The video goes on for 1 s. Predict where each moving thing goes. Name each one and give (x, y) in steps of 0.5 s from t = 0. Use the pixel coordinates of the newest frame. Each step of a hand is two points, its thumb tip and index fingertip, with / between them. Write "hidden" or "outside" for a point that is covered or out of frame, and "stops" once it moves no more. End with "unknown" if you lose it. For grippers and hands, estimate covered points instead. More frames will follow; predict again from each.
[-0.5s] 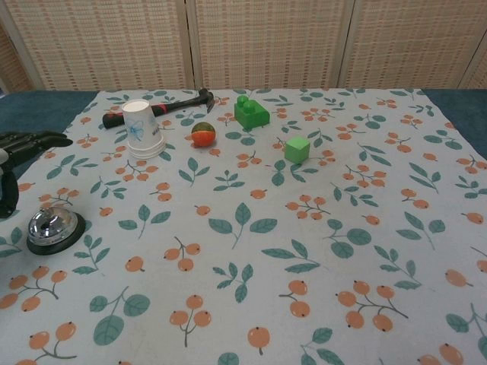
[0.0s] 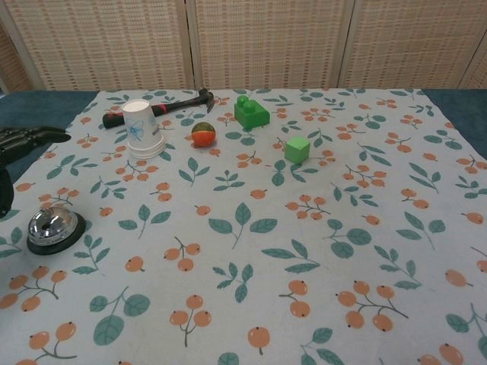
five-fingered robot hand: (2, 214)/(71, 137) (41, 234)/(96, 174) (50, 233)/(107, 167)

